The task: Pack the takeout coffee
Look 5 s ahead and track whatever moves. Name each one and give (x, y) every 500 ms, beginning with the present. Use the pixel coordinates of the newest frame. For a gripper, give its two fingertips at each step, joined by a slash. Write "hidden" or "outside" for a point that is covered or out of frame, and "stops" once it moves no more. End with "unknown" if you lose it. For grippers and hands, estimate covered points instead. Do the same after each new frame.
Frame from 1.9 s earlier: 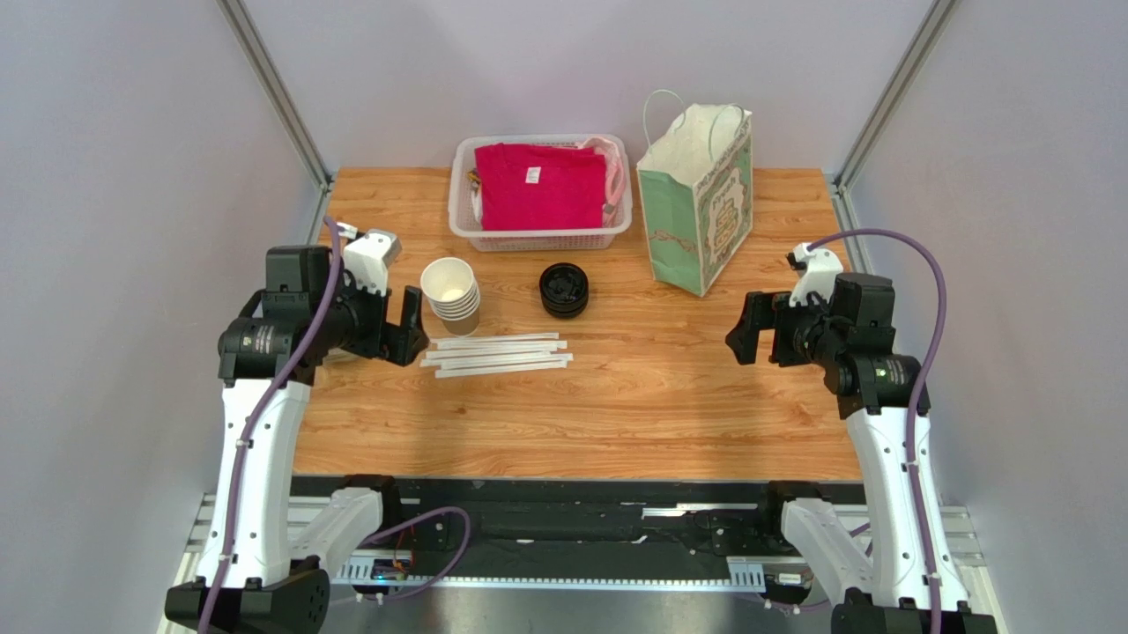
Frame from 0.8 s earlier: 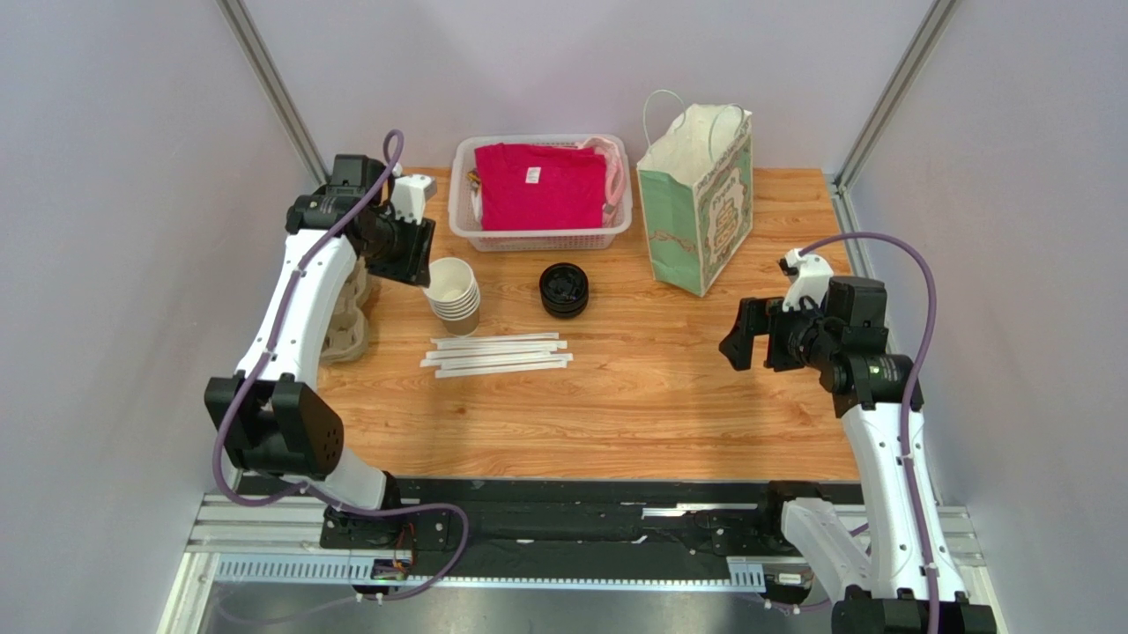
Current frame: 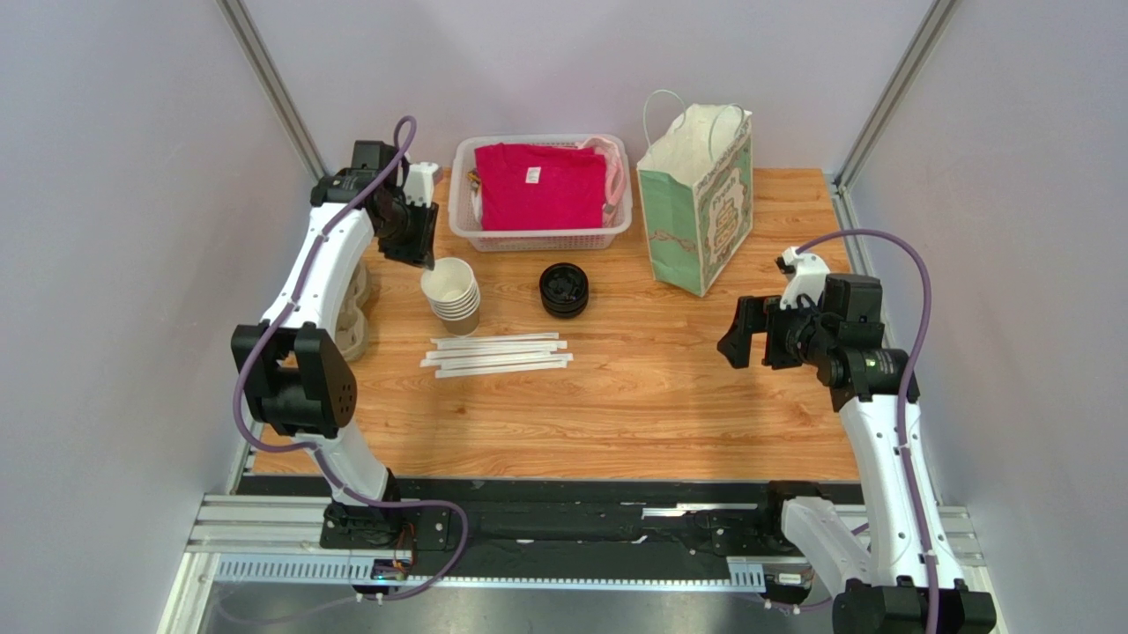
single paper cup: (451, 289) (451, 289) (451, 289) (448, 290) (456, 287) (471, 287) (477, 289) stops
stack of paper cups: (453, 298) (453, 298) (453, 298) (449, 299) (456, 296) (471, 296) (479, 298) stops
robot's left gripper: (424, 265)/(434, 266) (425, 267)/(430, 268) (428, 270)/(430, 270) (430, 275)/(430, 275) (431, 268)/(431, 268) (450, 270)/(450, 270) (455, 273)/(455, 273) (459, 274)/(459, 274) (462, 274)/(462, 274) (462, 273)/(462, 273) (448, 266)/(459, 261)
robot's right gripper: (720, 345)/(769, 340) (719, 344)/(767, 339) (719, 344)/(767, 339) (719, 344)/(767, 339) (715, 339)/(761, 333) (634, 271)/(671, 263) (536, 264)/(560, 259) (505, 268)/(525, 265) (503, 272)/(510, 271) stops

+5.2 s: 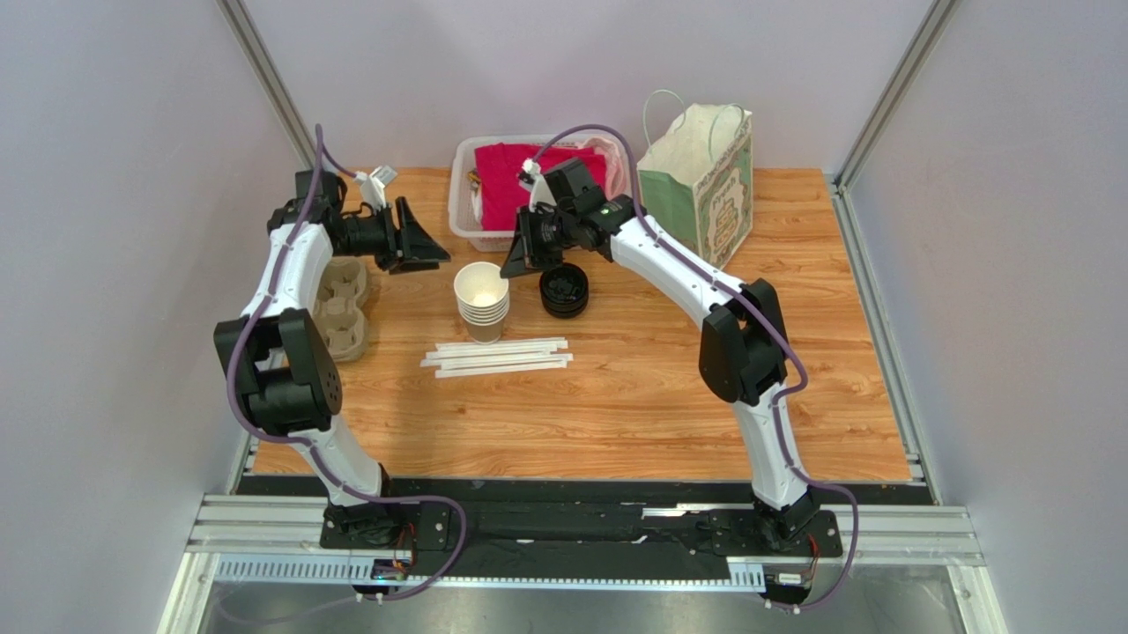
single paper cup: (481, 292) (483, 292) (485, 296) (483, 294) (481, 291) (473, 287) (467, 266) (470, 272) (473, 273) (479, 268) (476, 254)
stack of paper cups: (481, 303) (484, 303) (488, 308) (489, 306) (488, 304) (475, 298) (468, 280) (473, 286) (480, 287) (496, 292) (515, 296)
robot's left gripper: (440, 265)/(451, 257) (458, 281)/(463, 277) (460, 287)/(468, 281) (458, 280)/(465, 276) (459, 273)/(459, 273) (454, 271)/(454, 271) (444, 249)/(444, 249) (449, 257)/(449, 257) (453, 260)/(453, 260) (454, 253)/(454, 253) (448, 247)/(448, 247)
robot's right gripper: (505, 272)/(505, 272) (504, 272)/(504, 272) (503, 273)/(503, 273) (496, 264)/(496, 264) (493, 256)/(493, 256) (482, 246)/(508, 249) (506, 257)/(535, 243) (498, 275)/(526, 253) (477, 288)/(502, 259) (474, 284)/(500, 252) (473, 283)/(500, 250)

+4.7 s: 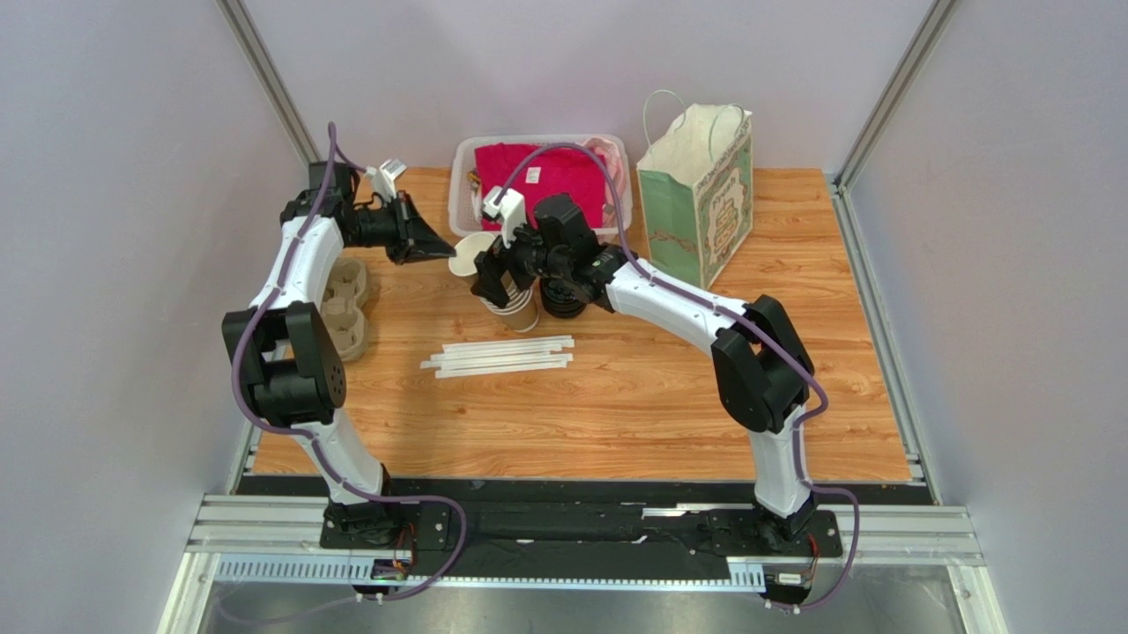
single paper cup: (481, 264) (471, 243) (514, 307) (562, 370) (587, 392) stops
robot's left gripper: (454, 252)/(454, 252) (446, 233)/(446, 233) (457, 238)/(457, 238) (569, 362)/(569, 362) (583, 364)/(583, 364) (576, 355)/(586, 368) (493, 241)/(507, 254) (488, 257)/(502, 267) stops
robot's right gripper: (474, 288)/(500, 254) (479, 277)/(506, 243) (555, 218)/(588, 191) (657, 269)/(693, 248) (659, 284)/(695, 264) (650, 282)/(684, 265) (599, 261)/(615, 252) (583, 270)/(599, 264) (581, 276)/(595, 270) stops

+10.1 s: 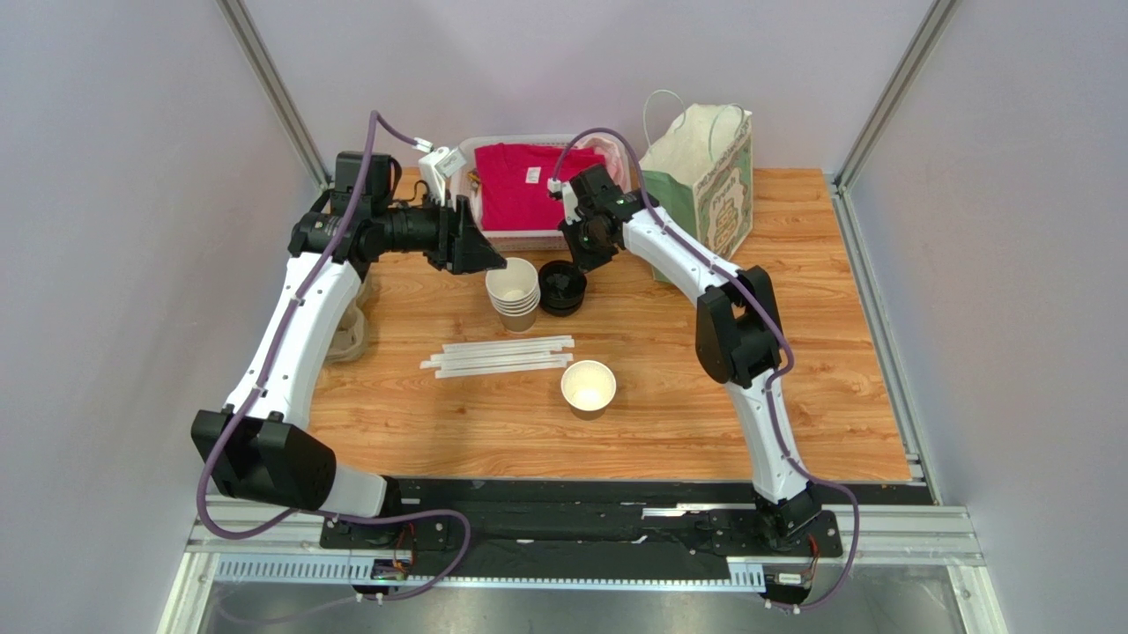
robot's left gripper: (492, 255)/(505, 262) (490, 254)/(504, 260) (484, 230)/(500, 236) (512, 216)/(531, 222) (533, 239)/(549, 245) (536, 244)/(548, 248) (540, 248)/(551, 252) stops
robot's right gripper: (581, 272)/(581, 272) (581, 268)/(581, 268) (586, 260)/(586, 260) (586, 254)/(586, 254) (582, 256)/(582, 256) (580, 256)/(580, 256) (581, 256)/(581, 256) (582, 258)/(582, 258) (578, 260)/(585, 258) (572, 263)/(592, 257) (579, 227)/(606, 220)

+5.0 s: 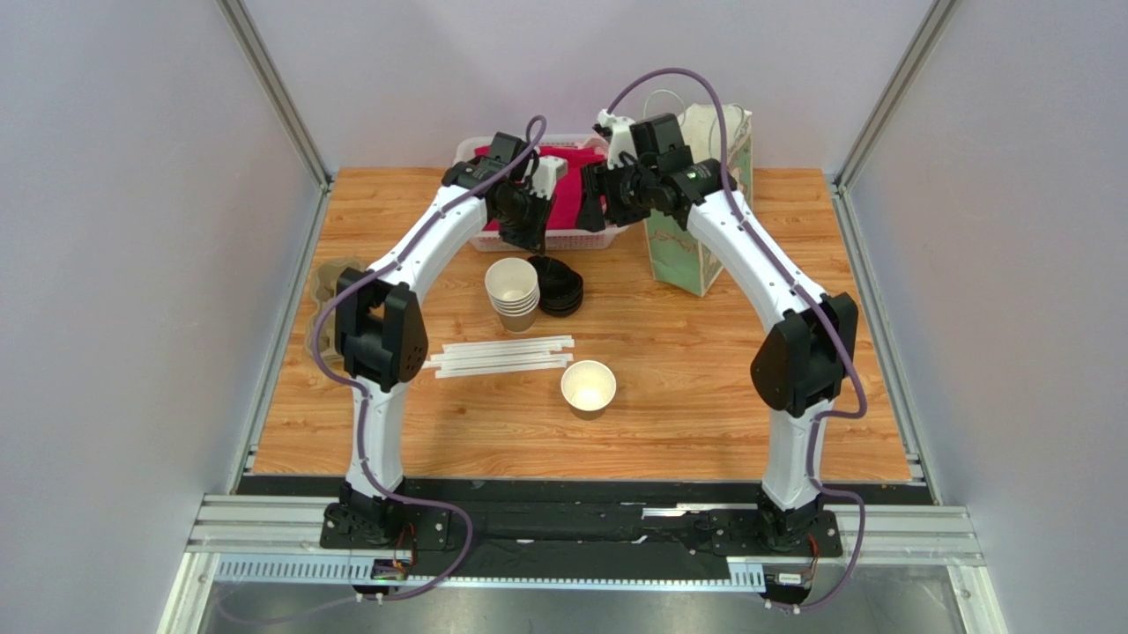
black cup lid: (552, 276) (552, 273) (552, 273) (552, 273) (552, 273) (552, 273) (552, 273) (552, 273) (553, 270) (564, 241) (583, 240)
robot's left gripper: (545, 254)/(545, 254) (529, 242)/(536, 243) (530, 236)/(539, 239) (530, 237)/(539, 238) (529, 237)/(538, 239) (528, 238)/(536, 239) (527, 239)/(536, 241) (528, 239)/(536, 241) (526, 238)/(535, 240) (495, 191)/(511, 194) (455, 199)/(483, 257)
robot's right gripper: (579, 224)/(606, 217) (566, 253)/(584, 244) (565, 287)/(573, 274) (558, 286)/(566, 268) (549, 294)/(557, 275) (548, 289)/(554, 276) (547, 287)/(551, 276) (548, 285)/(550, 279) (549, 284)/(549, 284) (561, 246)/(561, 246) (585, 250)/(585, 250)

